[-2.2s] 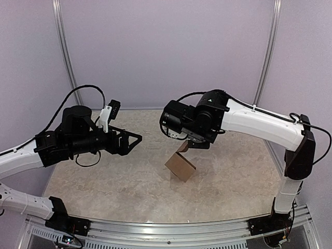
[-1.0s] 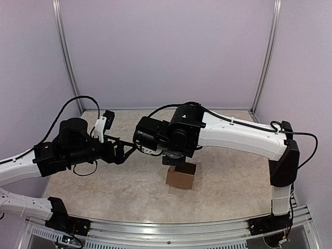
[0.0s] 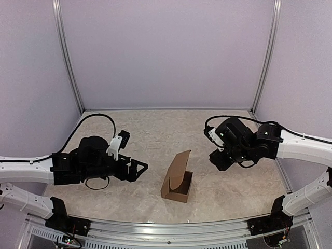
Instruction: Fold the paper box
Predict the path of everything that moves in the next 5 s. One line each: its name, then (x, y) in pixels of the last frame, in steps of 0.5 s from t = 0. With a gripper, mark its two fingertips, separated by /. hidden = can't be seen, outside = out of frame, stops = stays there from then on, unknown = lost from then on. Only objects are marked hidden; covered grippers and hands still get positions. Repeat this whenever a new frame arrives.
robot's left gripper: (130, 160)/(147, 166) (139, 177)/(156, 183) (144, 197)/(159, 201) (151, 194)/(164, 197) (147, 182)/(160, 183) (144, 174)/(158, 172) (139, 169)/(152, 168) (128, 165)/(143, 165) (125, 162)/(139, 165) (136, 163)/(143, 169) (141, 163)/(148, 171)
robot's right gripper: (211, 160)/(221, 152) (196, 169)/(201, 167) (194, 162)/(198, 162) (192, 167)/(192, 167) (190, 174)/(190, 174) (190, 182)/(190, 182) (197, 177)/(202, 176) (196, 176)/(204, 167) (188, 168)/(195, 152) (193, 169)/(198, 151) (211, 158)/(222, 145)

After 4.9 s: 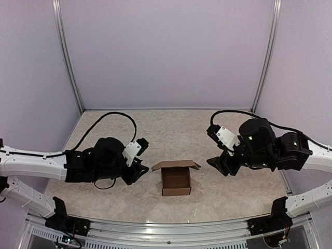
robot's left gripper: (141, 163)/(148, 170) (147, 167)/(153, 175) (152, 165)/(157, 171) (155, 167)/(156, 169) stops
robot's right gripper: (208, 161)/(219, 146) (211, 157)/(222, 150) (205, 165)/(215, 158) (203, 168)/(212, 161) (201, 170)/(209, 162) (198, 165)/(202, 160) (199, 163)/(201, 161) (198, 160)/(199, 159) (197, 160)/(200, 157) (197, 160)/(201, 156) (196, 159)/(196, 159)

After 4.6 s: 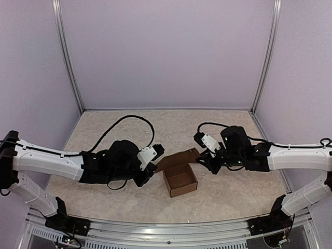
brown cardboard box: (179, 173) (178, 173) (176, 170) (174, 169) (171, 169) (171, 171) (173, 173) (173, 177) (176, 180) (178, 183) (181, 182)
robot's left gripper: (156, 168)/(156, 168) (156, 167)/(156, 168) (158, 161)/(158, 161) (161, 163)/(161, 163) (160, 163)/(160, 163) (161, 165)/(161, 165) (162, 168)/(162, 168) (163, 173)/(164, 173) (165, 178)/(165, 178) (165, 182)/(166, 182) (166, 183)/(166, 183)
robot's right gripper: (197, 160)/(200, 156) (196, 160)/(196, 160) (195, 164)/(195, 164) (191, 164)/(191, 164) (184, 166)/(184, 166) (183, 167)/(183, 167) (184, 169)/(185, 169) (186, 174)/(187, 174) (188, 178)/(188, 178) (189, 182)/(191, 182) (192, 189)/(202, 185)

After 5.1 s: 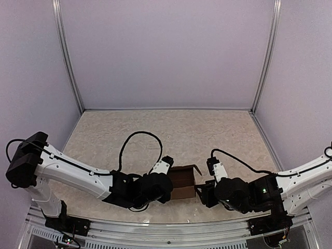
brown cardboard box: (182, 182) (184, 182) (183, 180) (179, 173) (173, 167) (174, 167) (176, 170) (178, 172) stops
robot's left gripper: (166, 183)/(167, 183) (168, 183)/(168, 183) (168, 183)/(169, 183) (165, 177)/(165, 177) (164, 169)/(164, 169) (159, 167)/(168, 174) (153, 169)/(171, 182) (151, 173)/(170, 186) (140, 165)/(153, 172) (151, 164)/(152, 164) (162, 172)/(162, 172)
robot's right gripper: (195, 187)/(205, 183) (198, 162)/(208, 158) (186, 145)/(190, 144) (186, 146)/(188, 146) (183, 146)/(185, 146) (179, 150)/(181, 150) (178, 156)/(179, 156) stops

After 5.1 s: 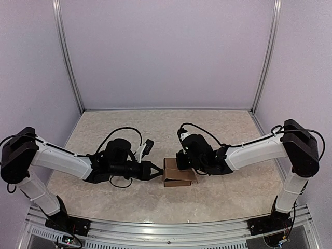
brown cardboard box: (178, 172) (181, 173) (182, 175) (181, 177) stops
robot's left gripper: (162, 172)/(163, 172) (165, 174)/(166, 174) (167, 174)/(168, 174) (157, 170)/(159, 171) (166, 164)/(171, 165) (173, 172)/(177, 172) (172, 171)/(177, 172) (172, 171)/(177, 172) (174, 172)/(181, 173) (166, 154)/(180, 158) (135, 154)/(150, 155)
robot's right gripper: (179, 155)/(179, 154) (178, 155)/(178, 155) (178, 158)/(178, 158) (177, 160)/(177, 160) (178, 161)/(178, 161) (178, 161)/(178, 161) (184, 153)/(190, 151) (185, 167)/(194, 163) (189, 174)/(197, 171) stops

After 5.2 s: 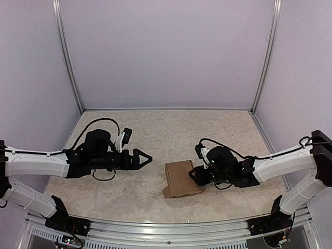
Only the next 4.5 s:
brown cardboard box: (183, 179) (181, 178) (178, 177) (176, 176) (176, 174) (176, 174) (177, 171) (176, 169) (171, 169) (162, 169)
robot's left gripper: (138, 160)/(151, 159) (148, 174)/(160, 168) (153, 179)/(163, 169) (153, 181)/(162, 169) (159, 179)/(166, 166) (161, 176)/(167, 163) (164, 173)/(167, 163) (165, 171)/(167, 161) (159, 170)/(160, 160) (152, 170)/(150, 157)
robot's right gripper: (190, 173)/(195, 172) (188, 172)/(194, 171) (187, 168)/(189, 168) (187, 166)/(187, 166) (187, 165)/(187, 165) (187, 165)/(187, 165) (189, 165)/(189, 165) (188, 162)/(195, 161) (184, 160)/(197, 144) (185, 183)/(188, 149)

